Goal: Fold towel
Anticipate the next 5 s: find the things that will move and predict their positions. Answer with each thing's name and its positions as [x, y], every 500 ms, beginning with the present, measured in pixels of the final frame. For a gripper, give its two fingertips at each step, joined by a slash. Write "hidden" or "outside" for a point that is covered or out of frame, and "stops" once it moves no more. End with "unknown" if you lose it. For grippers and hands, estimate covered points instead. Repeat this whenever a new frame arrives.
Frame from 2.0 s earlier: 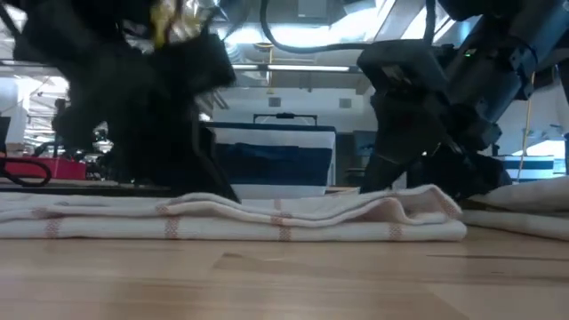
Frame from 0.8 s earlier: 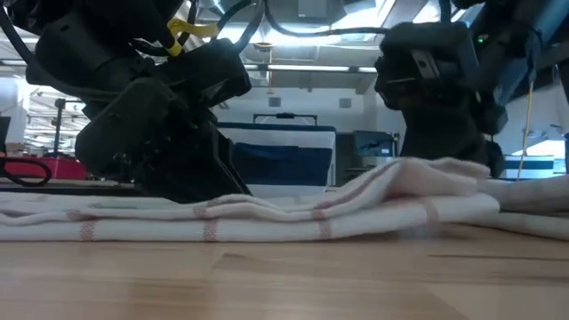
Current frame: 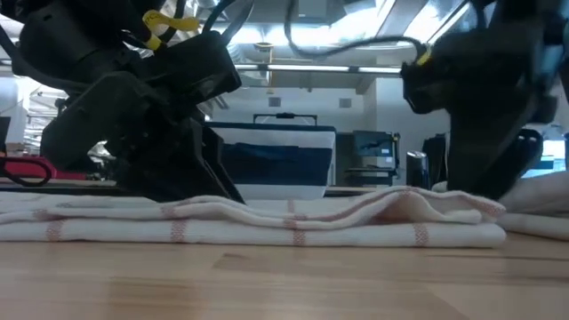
white towel with red stripes: [242, 220] [244, 222] [244, 222] [244, 222] [244, 222] [244, 222] [243, 221] [234, 212] [213, 193] [204, 186] [180, 180]
cream towel: [525, 208] [525, 208] [532, 207] [537, 204] stops
robot's left gripper: [222, 255]/[210, 270] [225, 254]/[212, 269] [223, 255]/[211, 269] [223, 254]/[211, 269] [223, 254]/[211, 268] [224, 254]/[212, 268] [227, 252]/[216, 266] [262, 213]/[260, 219] [276, 229]/[276, 237] [197, 169]/[185, 165] [172, 237]/[157, 245]
robot's right gripper: [452, 197]/[468, 215] [436, 141]/[448, 167] [540, 221]/[556, 215] [500, 135]/[519, 151] [410, 196]/[452, 231] [376, 223]/[421, 271] [378, 233]/[393, 249] [382, 228]/[384, 229] [296, 109]/[298, 112] [284, 118]/[286, 120] [236, 98]/[238, 101]

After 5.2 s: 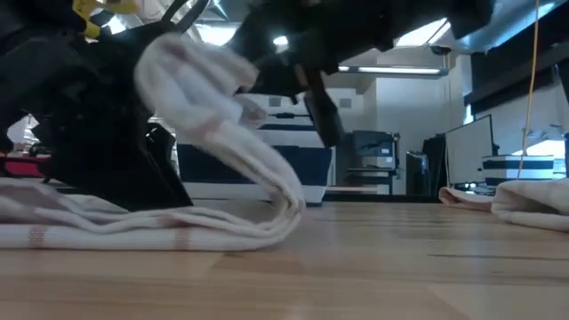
white towel with red stripes: [164, 176] [162, 176] [145, 163] [110, 166] [96, 166] [104, 188] [102, 191] [102, 203] [102, 207] [106, 210] [111, 210]
robot's left gripper: [192, 227]/[182, 232] [45, 181]/[3, 178] [65, 240]/[27, 247] outside outside outside outside outside [97, 86]/[80, 58] [27, 220]/outside outside
robot's right gripper: [195, 81]/[197, 85] [190, 87]/[193, 91] [168, 49]/[170, 53] [102, 68]/[106, 73] [86, 33]/[90, 39] [54, 95]/[58, 100] [62, 94]/[75, 109] [24, 55]/[73, 108] [80, 72]/[123, 103] [152, 227]/[182, 222] [153, 228]/[183, 222]

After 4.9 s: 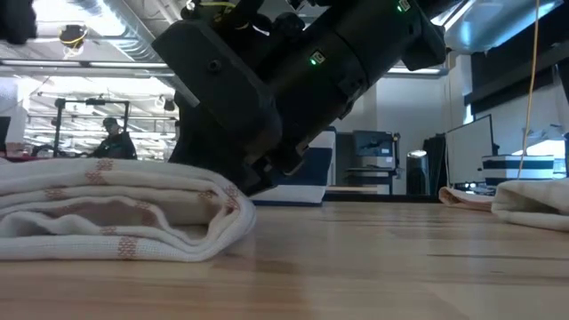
white towel with red stripes: [111, 210] [111, 210] [124, 219] [142, 220] [150, 220] [158, 219] [169, 216] [180, 212] stops
cream towel: [537, 204] [537, 204] [537, 204] [537, 204] [537, 204] [537, 204] [537, 204] [537, 204] [538, 204] [532, 199] [472, 179]
robot's left gripper: outside outside [22, 154]/outside outside [78, 136]/[54, 120] [7, 225]/outside [114, 138]/[99, 115] [109, 144]/[94, 121] [104, 146]/[86, 123] [107, 147]/[91, 124] [124, 149]/[113, 129]
robot's right gripper: [153, 228]/[183, 222] [153, 229]/[183, 223] [110, 107]/[145, 132] [230, 230]/[228, 209] [244, 81]/[251, 95] [276, 221]/[271, 199] [398, 99]/[378, 103] [543, 147]/[515, 152] outside outside [509, 156]/[503, 160]

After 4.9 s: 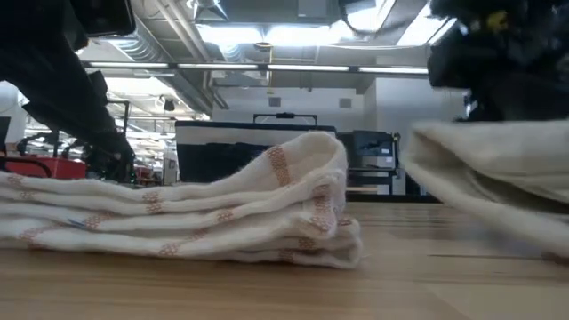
cream towel: [503, 180] [347, 175] [215, 173] [198, 173] [196, 173] [196, 172] [206, 173] [210, 175] stops
pink towel: hidden hidden [503, 203] [503, 203] [503, 203] [503, 203] [503, 203] [503, 203] [503, 203] [499, 205] [490, 211]
robot's left gripper: [118, 148]/[105, 127] [142, 153]/[133, 138] [127, 169]/[119, 160] [122, 170]/[112, 162] [21, 186]/outside [175, 92]/[172, 75] [143, 217]/[140, 218] [182, 148]/[177, 144] [171, 163]/[168, 160] stops
robot's right gripper: [521, 176]/[514, 179] [410, 40]/[407, 44] [276, 14]/[275, 18] [253, 105]/[253, 107] [241, 149]/[251, 157] [271, 123]/[277, 136] [266, 207]/[275, 202] [358, 96]/[360, 96] [437, 173]/[446, 166] [480, 210]/[493, 206] [435, 207]/[455, 216]

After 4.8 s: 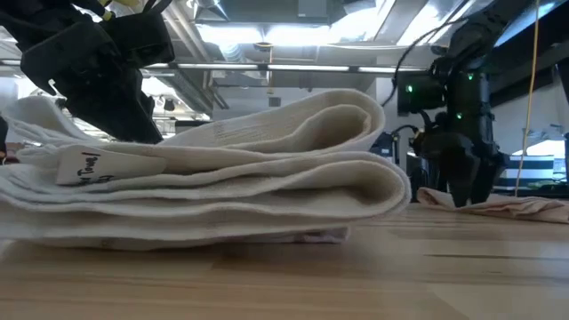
pink towel: [496, 206] [484, 215] [483, 215] [483, 215] [480, 203] [476, 188] [378, 150] [256, 106] [187, 89] [197, 109] [197, 110]
navy and white striped basket: [255, 164] [242, 163] [242, 163] [242, 163] [242, 163] [242, 163] hidden hidden hidden hidden hidden
robot's left gripper: [172, 162]/[169, 159] [173, 162]/[169, 159] [172, 162]/[168, 159] [170, 164]/[167, 159] [170, 164]/[167, 159] [170, 163]/[166, 160] [170, 163]/[166, 160] [170, 163]/[166, 160] [170, 163]/[166, 160] [171, 163]/[166, 160] [164, 153]/[160, 147]
robot's right gripper: [468, 215]/[483, 215] [407, 175]/[424, 197] [396, 152]/[388, 156] [415, 200]/[402, 207] [423, 213]/[419, 215] [443, 175]/[442, 175] outside outside [259, 37]/[259, 37] [259, 109]/[259, 109] [251, 117]/[253, 120]

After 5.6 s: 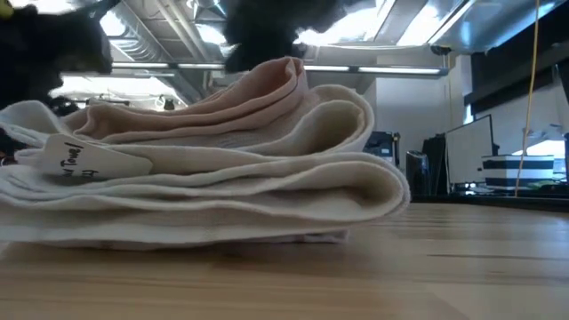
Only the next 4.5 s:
white towel with red stripes: [180, 217] [204, 219] [360, 215] [437, 212] [440, 211] [434, 205] [426, 201] stops
cream towel: [206, 178] [227, 187] [391, 187] [459, 189] [459, 190] [454, 189] [446, 188] [441, 188] stops
pink towel: [196, 111] [233, 129] [372, 144] [469, 149] [482, 155] [468, 167] [447, 170] stops
robot's left gripper: [72, 180]/[53, 175] [32, 192]/[8, 185] [7, 193]/outside [4, 193]/outside [6, 193]/outside [7, 192]/outside [9, 192]/outside [147, 82]/[132, 67] [184, 36]/[182, 34] [197, 36]/[197, 35]
robot's right gripper: [232, 48]/[234, 74] [169, 189]/[183, 189] [305, 219]/[299, 215] [378, 173]/[367, 174] [411, 166]/[396, 166] [428, 205]/[417, 198] [420, 190]/[413, 185] [399, 90]/[391, 101] [415, 65]/[412, 80] [426, 78]/[425, 79]

